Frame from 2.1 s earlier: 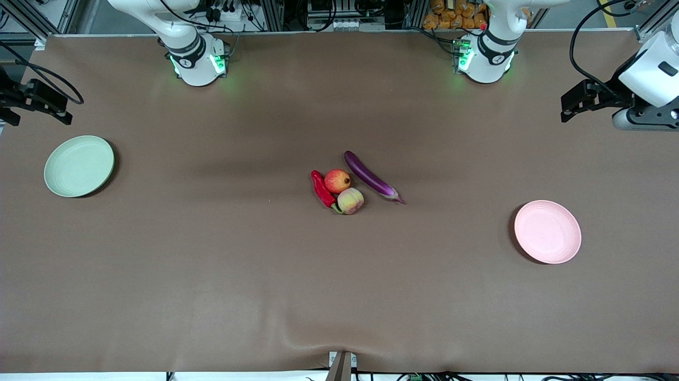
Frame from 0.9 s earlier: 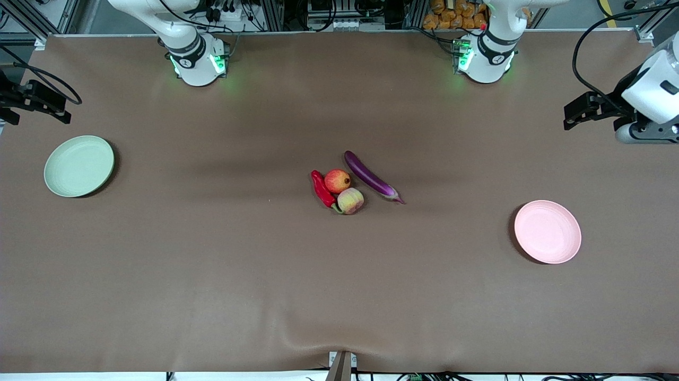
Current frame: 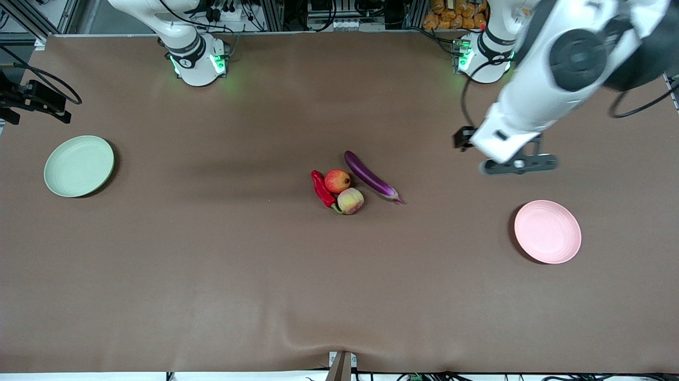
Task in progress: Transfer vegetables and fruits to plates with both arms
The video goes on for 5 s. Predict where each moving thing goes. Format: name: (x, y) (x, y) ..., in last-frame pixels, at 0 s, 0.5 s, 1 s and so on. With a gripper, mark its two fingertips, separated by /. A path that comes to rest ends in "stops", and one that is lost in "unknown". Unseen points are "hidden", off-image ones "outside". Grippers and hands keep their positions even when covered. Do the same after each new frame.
purple eggplant: (372, 178) (372, 178) (372, 178) (372, 178) (373, 178) (374, 178) (374, 179) (405, 181) (451, 185) (497, 189) (540, 201)
robot's left gripper: (465, 148)/(505, 144) (423, 163)/(460, 158) (392, 185)/(424, 174) (377, 198)/(403, 183) (371, 197)/(392, 180) (375, 195)/(394, 177) (381, 191)/(388, 183) (393, 186)/(401, 180) (433, 188)/(442, 180) (507, 210)/(516, 202) (570, 222)/(579, 213)
robot's right gripper: (21, 121)/(69, 120) (21, 121)/(69, 120) (21, 121)/(69, 120) (21, 121)/(69, 120) (22, 121)/(69, 120) (24, 120)/(71, 119) (28, 123)/(74, 122) (32, 128)/(78, 127) (55, 152)/(97, 151) (117, 172)/(151, 178) (204, 188)/(229, 208)

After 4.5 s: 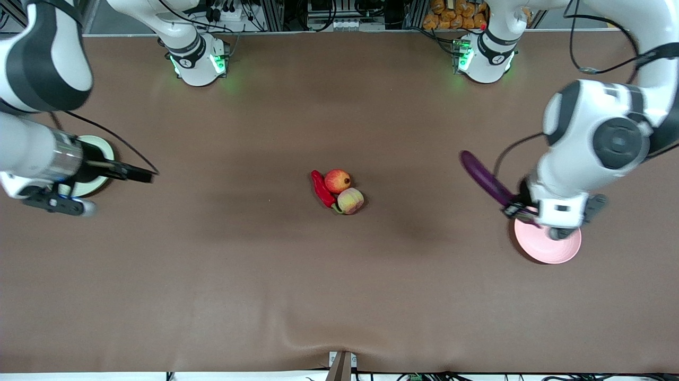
purple eggplant: (496, 188) (539, 201) (574, 213) (565, 219) (556, 225) (550, 232) stops
yellow-pink peach: (350, 200) (350, 200) (350, 200) (350, 200) (350, 200) (350, 200) (350, 200) (352, 201) (338, 202) (316, 203) (277, 201)
robot's left gripper: (505, 210)/(515, 202) (569, 221)/(578, 213) (587, 233)/(594, 225) (569, 245)/(575, 236) (571, 244)/(576, 235) (563, 253)/(577, 230) (564, 256)/(578, 233) (576, 256)/(596, 236) (573, 253)/(599, 238) (569, 252)/(596, 237) (564, 253)/(593, 239)
robot's right gripper: (115, 171)/(149, 178) (202, 188)/(227, 207) (274, 205)/(291, 229) (327, 214)/(339, 239) (339, 202)/(351, 227) (340, 196)/(353, 220) (342, 189)/(354, 213) (344, 191)/(355, 211) (349, 192)/(358, 208) (340, 194)/(349, 212) (258, 196)/(273, 215)

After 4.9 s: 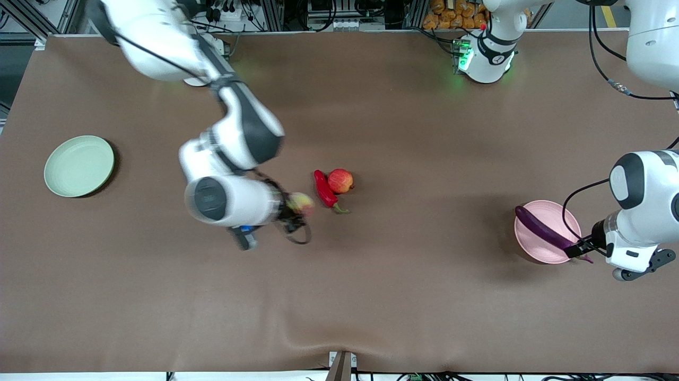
yellow-pink peach: (300, 204) (208, 190) (116, 176) (70, 162) (71, 156) (76, 156) (76, 156) (77, 155) (77, 155) (77, 155) hidden
robot's left gripper: (568, 252)/(596, 238) (543, 250)/(573, 237) (461, 239)/(489, 226) (375, 206)/(403, 193) (332, 197)/(357, 182) (313, 205)/(335, 189) (310, 207)/(332, 192) (308, 205)/(330, 191) (314, 198)/(337, 186) (316, 197)/(336, 186) (321, 195)/(331, 189)
robot's right gripper: (285, 197)/(298, 217) (167, 187)/(188, 200) (72, 175)/(95, 176) (52, 163)/(73, 160) (54, 155)/(74, 153) (55, 159)/(81, 156) (33, 167)/(59, 159) (36, 171)/(68, 164) (106, 172)/(140, 176) (110, 169)/(145, 172) (129, 178)/(162, 183)

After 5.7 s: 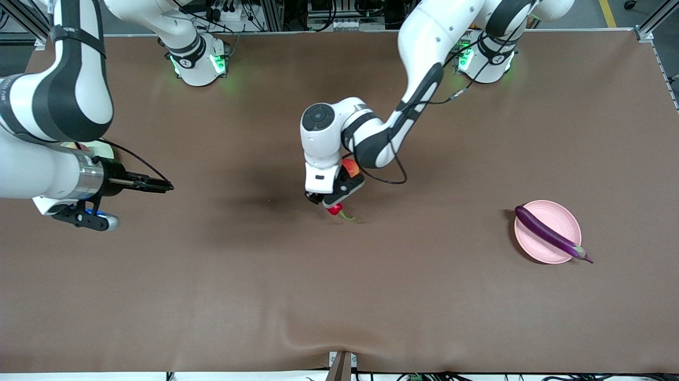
red chili pepper: (330, 198) (384, 214) (479, 225) (535, 230) (543, 231) (541, 234) (542, 237) stops
red pomegranate: (346, 170) (346, 170) (346, 170) (346, 170) (346, 171) (342, 174) (324, 178) (235, 178) (147, 178) (83, 168) (82, 175)
robot's left gripper: (323, 203)/(333, 196) (380, 224)/(388, 213) (491, 246)/(497, 234) (547, 240)/(554, 229) (544, 243)/(551, 233) (543, 244)/(550, 235) (545, 248)/(553, 236) (542, 257)/(558, 233) (549, 259)/(569, 236) (526, 224)/(559, 210) (526, 213)/(561, 200)
robot's right gripper: (136, 178)/(169, 185) (188, 187)/(217, 200) (272, 190)/(294, 209) (313, 180)/(333, 199) (329, 164)/(350, 181) (336, 160)/(356, 176) (321, 169)/(338, 184) (238, 176)/(261, 189) (133, 175)/(159, 180) (68, 168)/(93, 166) (68, 176)/(93, 174)

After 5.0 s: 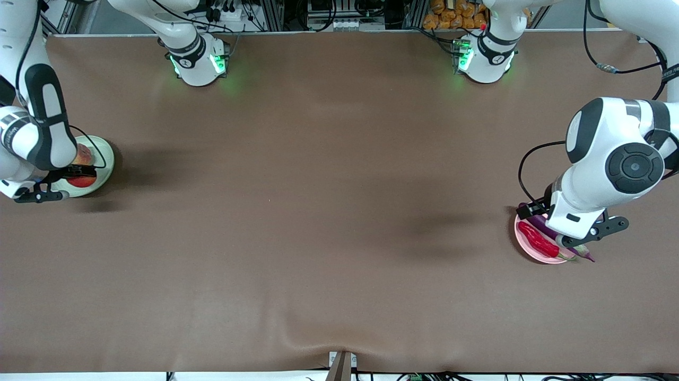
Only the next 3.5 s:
robot's left gripper: (526, 213)/(560, 200) (528, 211)/(563, 198) (528, 211)/(563, 197) (528, 210)/(563, 196) (544, 176)/(585, 169) (548, 136)/(593, 133) (558, 123)/(605, 123) (556, 114)/(602, 117)
robot's right gripper: (68, 176)/(92, 174) (58, 178)/(86, 175) (47, 171)/(77, 161) (76, 173)/(110, 167) (98, 167)/(134, 167) (65, 138)/(101, 138) (9, 111)/(55, 112) (5, 118)/(52, 120)

